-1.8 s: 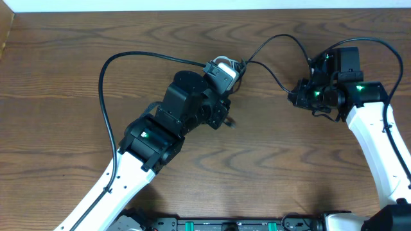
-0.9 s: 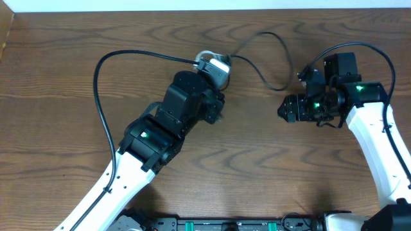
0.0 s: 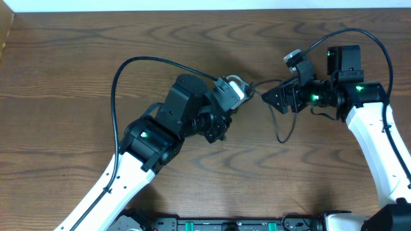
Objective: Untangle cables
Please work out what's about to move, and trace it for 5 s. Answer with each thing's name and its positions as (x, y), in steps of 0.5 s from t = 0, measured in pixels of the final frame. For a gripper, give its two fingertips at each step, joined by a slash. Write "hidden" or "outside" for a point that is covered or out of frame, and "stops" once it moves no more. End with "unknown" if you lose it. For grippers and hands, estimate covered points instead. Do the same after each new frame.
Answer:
black cable: (250, 103) (257, 117) (257, 117) (251, 118) (242, 105) (223, 100) (230, 102) (232, 101) (234, 98) stops
white cable: (238, 89) (243, 107) (241, 108) (237, 104) (225, 93) (215, 91) (222, 95) (225, 95) (228, 93) stops
robot's left gripper: (233, 106)/(234, 108) (236, 115)/(237, 117) (239, 120)/(240, 122) (237, 116)/(238, 118) (213, 107)/(214, 108) (212, 106)/(214, 108) (216, 108)/(218, 110) (220, 103)/(222, 104) (223, 100)/(225, 101) (227, 102)/(229, 104) (228, 102)/(229, 103)
robot's right gripper: (263, 96)/(279, 87) (258, 101)/(269, 86) (256, 103)/(259, 92) (256, 101)/(256, 101) (284, 83)/(284, 83) (273, 87)/(276, 85) (247, 103)/(252, 94) (240, 104)/(245, 97) (239, 97)/(248, 93) (246, 91)/(258, 88) (256, 90)/(266, 89)

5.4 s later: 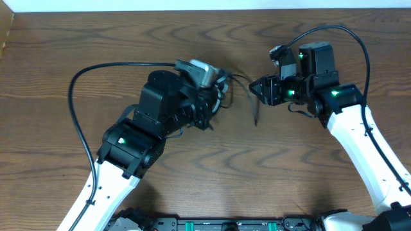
black cable: (223, 90) (208, 64) (219, 58) (220, 56) (196, 54) (179, 71) (180, 78) (180, 87) (180, 107) (234, 118) (249, 135)
white cable: (220, 89) (202, 63) (214, 56) (215, 55) (190, 56) hidden hidden hidden hidden (218, 97) (232, 118)
robot's left gripper: (214, 91)/(215, 91) (202, 65)/(204, 65) (214, 56)/(215, 55) (214, 55)/(216, 55) (190, 58)/(192, 57) (156, 63)/(158, 62) (133, 71)/(135, 70) (103, 74)/(105, 73) (143, 72)/(145, 71) (214, 103)/(216, 104) (229, 121)/(230, 122)
robot's right gripper: (250, 87)/(260, 84) (230, 99)/(239, 92) (220, 93)/(227, 85) (218, 90)/(218, 90) (246, 106)/(246, 106) (292, 111)/(292, 111) (340, 122)/(340, 122) (372, 136)/(372, 136) (345, 114)/(361, 130) (299, 109)/(314, 109) (266, 118)/(273, 104)

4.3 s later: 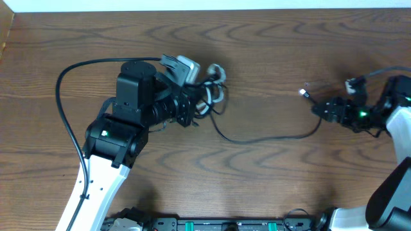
black cable: (229, 113) (244, 130) (258, 144) (255, 132) (263, 123) (259, 119) (256, 123) (258, 131) (261, 139) (260, 145) (258, 154)
white cable: (213, 90) (227, 111) (240, 130) (239, 116) (250, 107) (249, 104) (245, 109) (247, 116) (248, 123) (246, 132) (243, 142)
robot's left gripper: (203, 89)/(204, 90) (221, 114)/(222, 115) (234, 127)/(234, 129) (211, 108)/(221, 118) (203, 104)/(216, 114) (202, 103)/(217, 115) (200, 99)/(213, 114) (210, 97)/(219, 112) (222, 82)/(232, 110) (232, 110)/(234, 139) (237, 131)/(237, 133)
robot's right gripper: (314, 108)/(331, 116) (277, 112)/(286, 103) (257, 114)/(259, 106) (264, 111)/(264, 111) (293, 115)/(293, 115) (284, 109)/(284, 109) (261, 102)/(261, 102) (266, 112)/(266, 112) (264, 120)/(264, 120) (264, 123)/(264, 123) (266, 119)/(266, 119)

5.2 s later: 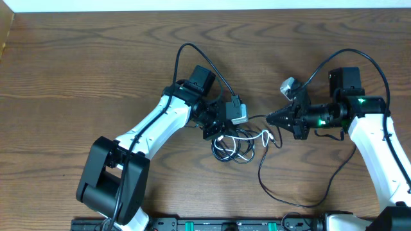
black cable: (258, 154) (255, 132) (249, 115) (239, 108) (248, 115) (246, 115) (229, 107) (215, 99) (205, 92) (210, 96) (199, 91)
white cable: (243, 142) (244, 119) (240, 103) (229, 95) (235, 104) (233, 104) (220, 97) (210, 94) (204, 93) (214, 95) (181, 96)
robot's left gripper: (236, 131)/(236, 133) (231, 111)/(232, 112) (229, 95)/(230, 96) (211, 83)/(213, 84) (225, 92)/(227, 94) (224, 92)/(226, 94) (192, 80)/(194, 81) (173, 76)/(175, 76) (152, 75)/(154, 75) (168, 78)/(170, 79) (156, 74)/(158, 74)
robot's right gripper: (268, 119)/(268, 119) (285, 117)/(290, 116) (281, 117)/(293, 117) (261, 116)/(267, 110) (254, 105)/(257, 99) (251, 101)/(251, 100) (252, 101)/(252, 101) (253, 104)/(253, 104) (261, 104)/(261, 104) (280, 101)/(280, 101) (310, 119)/(310, 119)

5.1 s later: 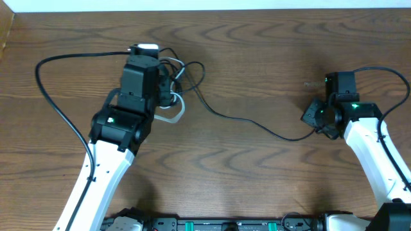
black cable: (195, 90) (206, 94) (225, 103) (248, 118) (256, 118) (270, 109) (276, 93) (275, 86) (267, 93) (263, 97) (262, 103)
white cable: (172, 96) (195, 96) (211, 111) (234, 118) (243, 116) (257, 105) (264, 92) (261, 85) (253, 101) (247, 105) (243, 107)
robot's left gripper: (150, 74)/(152, 74) (167, 77)/(169, 77) (197, 83)/(199, 83) (230, 93)/(231, 94) (227, 89)/(240, 97) (212, 81)/(240, 97) (216, 82)/(244, 101) (218, 78)/(246, 103) (223, 67)/(251, 93) (238, 77)/(239, 79) (230, 87)/(231, 89)
robot's right gripper: (312, 119)/(312, 119) (286, 104)/(289, 105) (246, 109)/(253, 103) (236, 111)/(244, 101) (240, 107)/(240, 107) (267, 98)/(267, 98) (275, 79)/(275, 79) (273, 70)/(273, 70) (259, 81)/(259, 81) (259, 81)/(258, 80) (266, 78)/(265, 75)

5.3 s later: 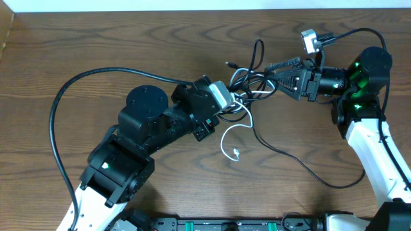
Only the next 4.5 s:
black cable: (262, 107) (264, 107) (267, 107) (268, 107) (262, 102) (255, 96) (245, 88) (232, 80) (243, 83) (246, 82)
white cable: (240, 109) (241, 107) (242, 106) (244, 107) (239, 98) (233, 91) (224, 87) (219, 77) (231, 87) (232, 92)
robot's left gripper: (231, 91)/(232, 92) (232, 92)/(233, 94) (233, 92)/(234, 94) (238, 90)/(239, 92) (236, 84)/(237, 86) (222, 73)/(224, 75) (213, 68)/(215, 69) (199, 53)/(200, 54) (217, 60)/(219, 61) (222, 62)/(223, 62)
robot's right gripper: (266, 79)/(265, 72) (268, 70)/(267, 64) (260, 76)/(258, 69) (251, 84)/(249, 77) (255, 87)/(259, 89) (283, 84)/(289, 89) (278, 84)/(284, 88) (268, 98)/(268, 86) (251, 97)/(251, 84) (238, 95)/(240, 85)

